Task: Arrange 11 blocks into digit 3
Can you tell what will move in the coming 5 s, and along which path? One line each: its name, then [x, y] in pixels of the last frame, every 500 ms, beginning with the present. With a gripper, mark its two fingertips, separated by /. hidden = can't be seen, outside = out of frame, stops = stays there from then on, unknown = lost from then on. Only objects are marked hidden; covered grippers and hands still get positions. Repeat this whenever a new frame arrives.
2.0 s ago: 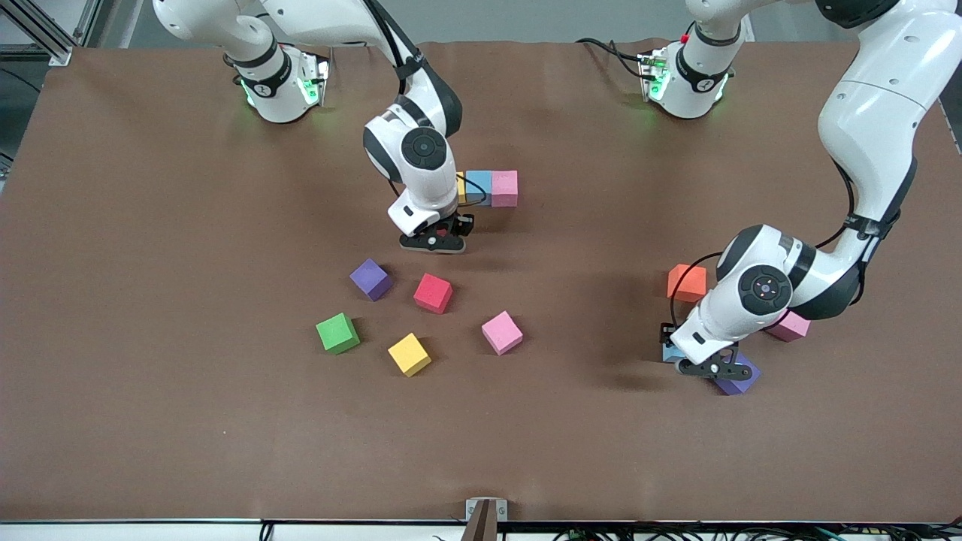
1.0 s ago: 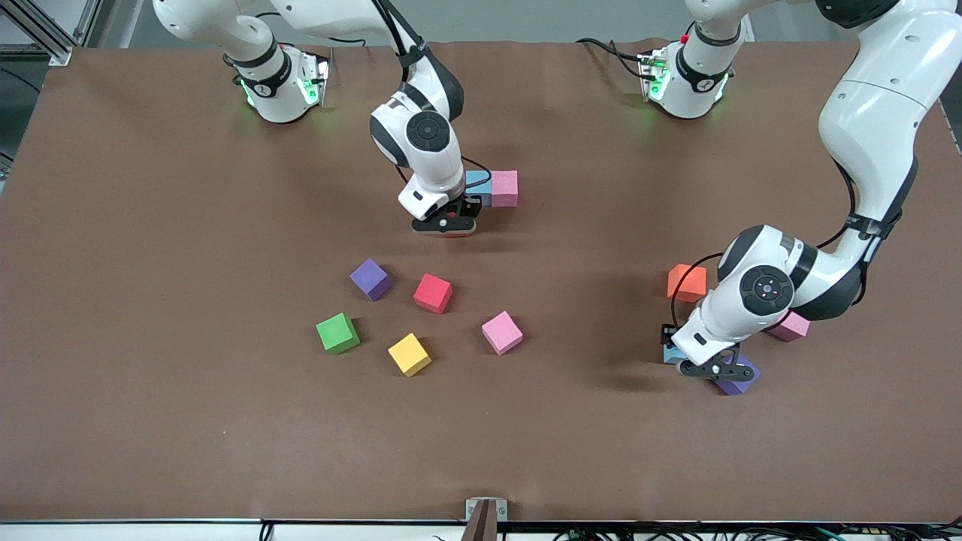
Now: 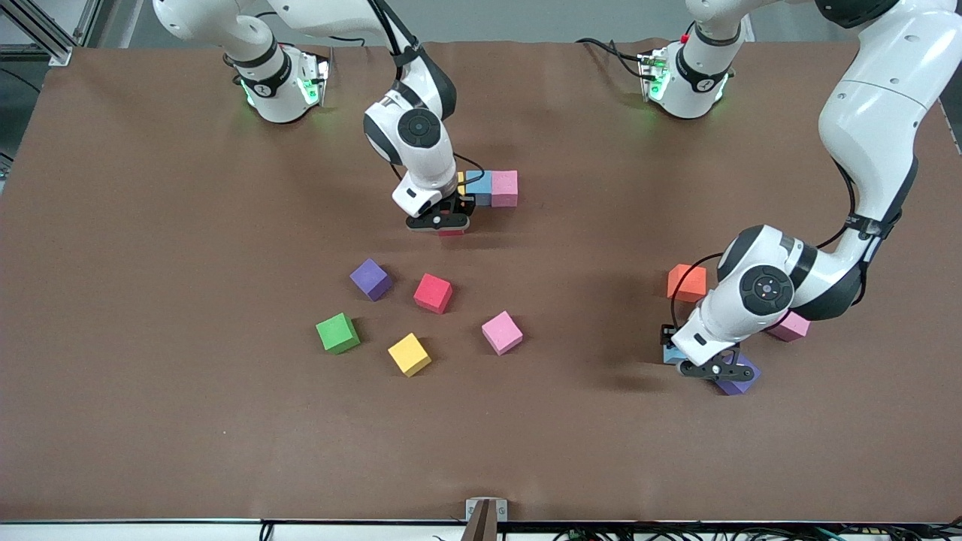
robot's right gripper: [438, 221]/[459, 220] [439, 220]/[459, 219] [441, 217]/[461, 217] [441, 217]/[461, 217] [440, 217]/[460, 216] [440, 217]/[460, 216] [440, 217]/[460, 216] [431, 216]/[467, 214] [431, 216]/[468, 215] [404, 222]/[445, 226] [368, 253]/[409, 263]

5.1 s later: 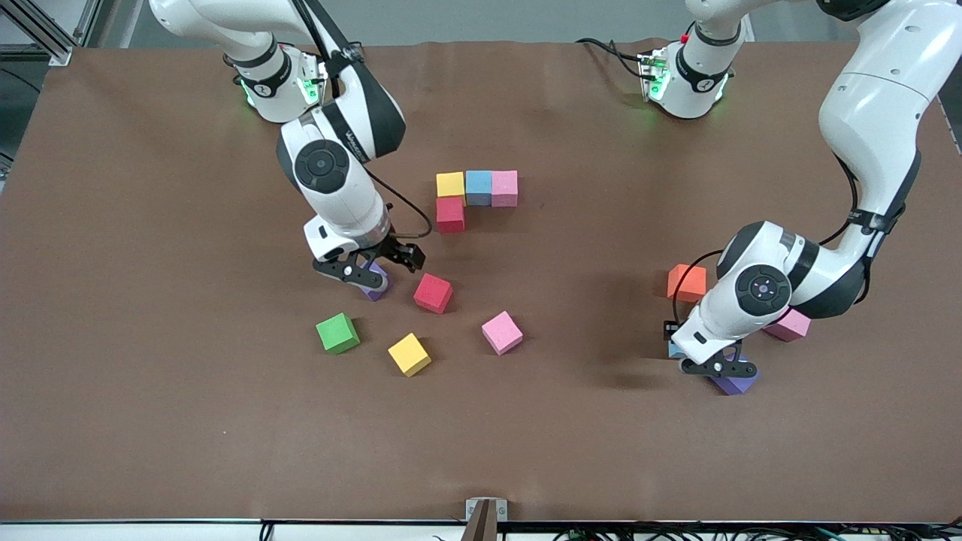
red cube: [433, 293] [433, 293] [433, 293] [433, 293] [433, 293] [433, 293] [436, 292] [443, 273] [449, 256] [449, 250] [450, 248]
robot's right gripper: [371, 256]/[412, 268] [398, 289]/[436, 303] [406, 294]/[444, 308] [412, 292]/[448, 307] [416, 286]/[450, 300] [422, 289]/[444, 299] [426, 289]/[450, 293] [429, 270]/[453, 270] [435, 256]/[459, 255] stops

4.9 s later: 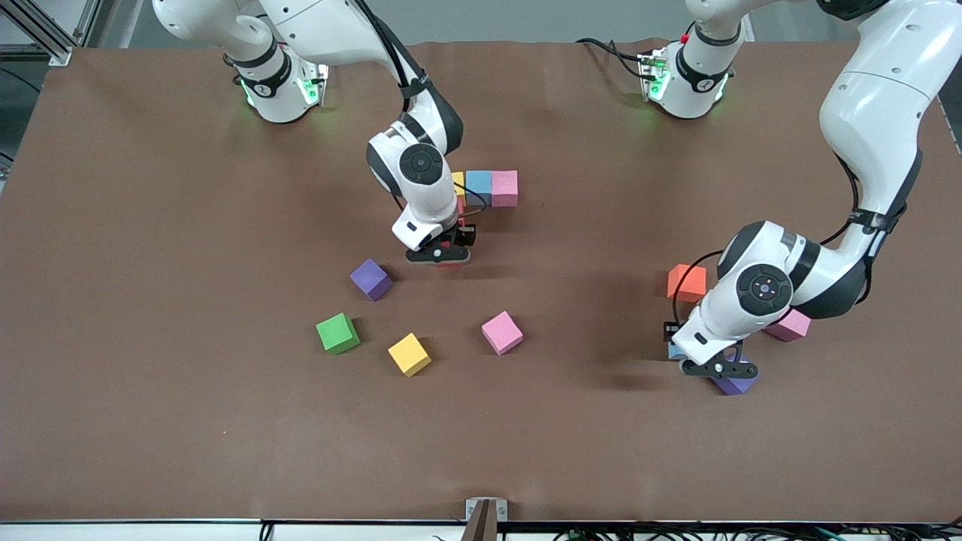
light blue cube: [681, 343] [678, 343] [658, 341] [636, 332] [614, 315] [600, 297] [580, 285] [565, 277] [562, 275] stops
robot's left gripper: [674, 341]/[702, 342] [671, 341]/[699, 342] [646, 339]/[673, 335] [628, 335]/[650, 322] [609, 322]/[624, 302] [599, 308]/[604, 283] [581, 296]/[580, 271] [567, 286]/[565, 262] [563, 285]/[563, 260] stops

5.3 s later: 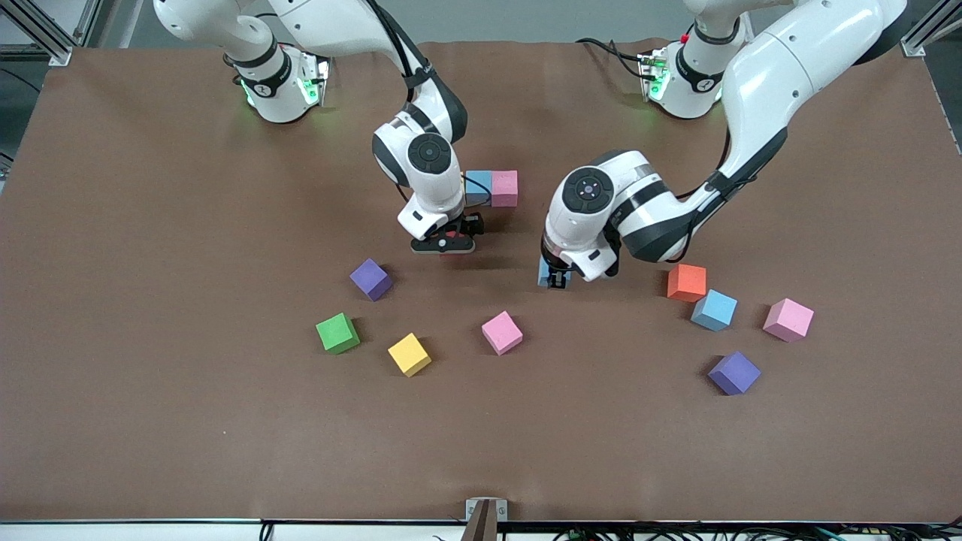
light blue cube: [553, 270] [542, 263] [519, 254] [493, 245] [483, 240] stops
robot's left gripper: [552, 280]/[553, 256] [541, 272]/[543, 248] [518, 262]/[519, 238] [489, 254]/[490, 232] [481, 249]/[482, 227] [477, 245]/[478, 223] [475, 247]/[476, 225] [475, 256]/[475, 221] [480, 252]/[482, 217] [493, 256]/[495, 219] [509, 258]/[514, 220]
robot's right gripper: [432, 239]/[470, 238] [419, 241]/[459, 243] [363, 252]/[404, 261] [325, 266]/[365, 282] [360, 272]/[395, 299] [375, 289]/[406, 320] [410, 296]/[436, 332] [442, 298]/[465, 334] [450, 301]/[472, 337] [448, 307]/[469, 344] [453, 313]/[473, 350]

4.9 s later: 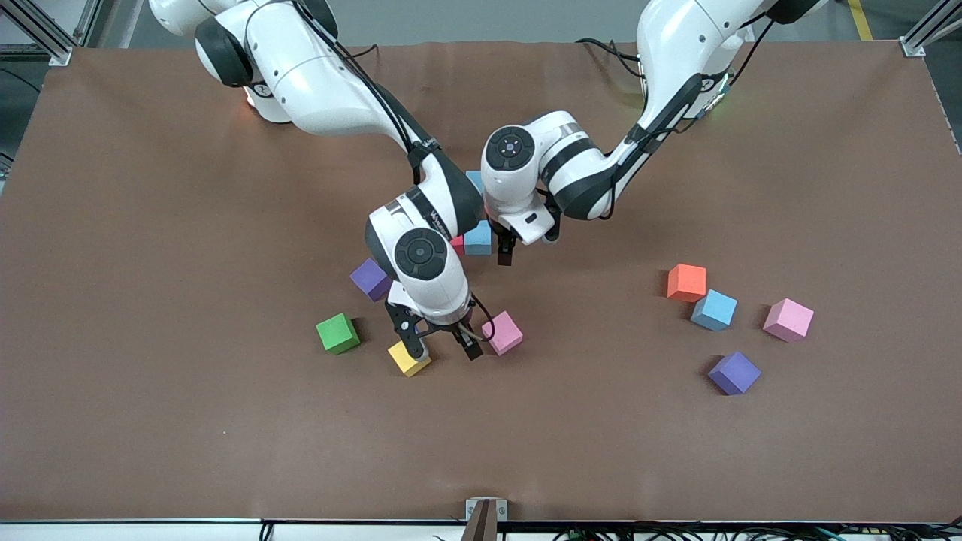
pink cube: [502, 332] [502, 332] [502, 332] [502, 332] [502, 332] [501, 331] [499, 328] [496, 321] [497, 313] [489, 301] [470, 281]
light blue cube: [714, 310] [714, 310] [714, 310] [714, 310] [714, 310] [714, 310] [714, 310] [714, 310] [715, 312] [699, 312] [629, 292]
robot's left gripper: [506, 258]/[509, 220] [546, 272]/[555, 234] [622, 297]/[635, 259] [689, 318]/[705, 282] [727, 327]/[740, 290] [716, 325]/[729, 290] [710, 326]/[722, 291] [710, 323]/[724, 290] [712, 322]/[720, 301] [711, 326]/[717, 305] [634, 305]/[635, 282]
robot's right gripper: [452, 313]/[472, 350] [461, 316]/[480, 351] [475, 318]/[492, 354] [484, 320]/[502, 355] [491, 317]/[509, 351] [494, 316]/[512, 346] [496, 318]/[508, 337] [495, 311]/[512, 327] [489, 301]/[512, 312] [479, 290]/[504, 296] [456, 273]/[479, 275]

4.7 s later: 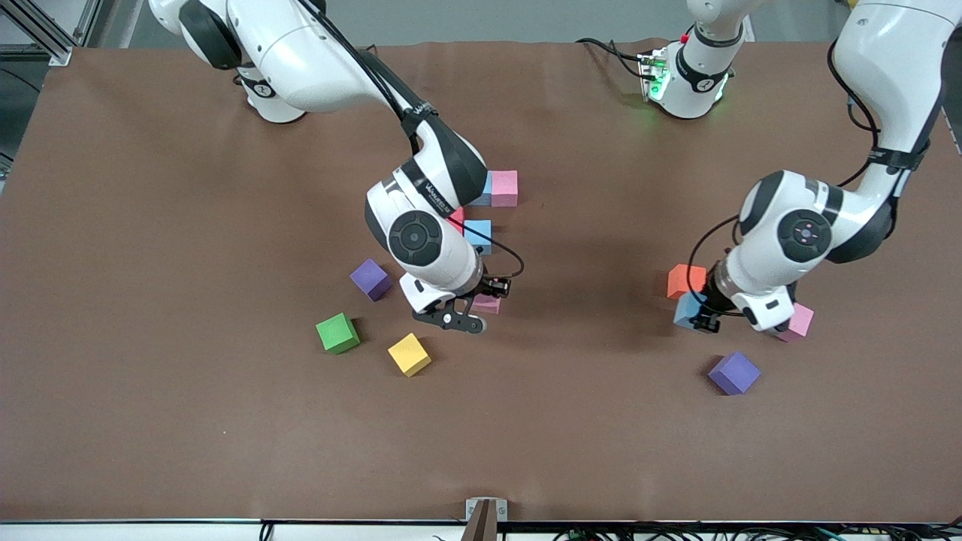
pink cube: [486, 298] [464, 275] [455, 275] [452, 275] [450, 275] [451, 272] [452, 269] stops
light blue cube: [693, 311] [603, 285] [559, 269] [532, 258] [518, 252] [510, 247] stops
robot's left gripper: [695, 322]/[700, 300] [603, 293]/[604, 271] [555, 276]/[555, 254] [531, 269]/[530, 247] [517, 262]/[516, 241] [508, 256]/[507, 235] [504, 251]/[503, 231] [504, 253]/[503, 227] [504, 257]/[503, 222] [507, 252]/[507, 216] [516, 254]/[518, 217]
robot's right gripper: [473, 288]/[498, 293] [449, 267]/[472, 269] [440, 269]/[463, 269] [439, 270]/[461, 270] [435, 271]/[457, 270] [439, 269]/[461, 268] [439, 265]/[461, 264] stops

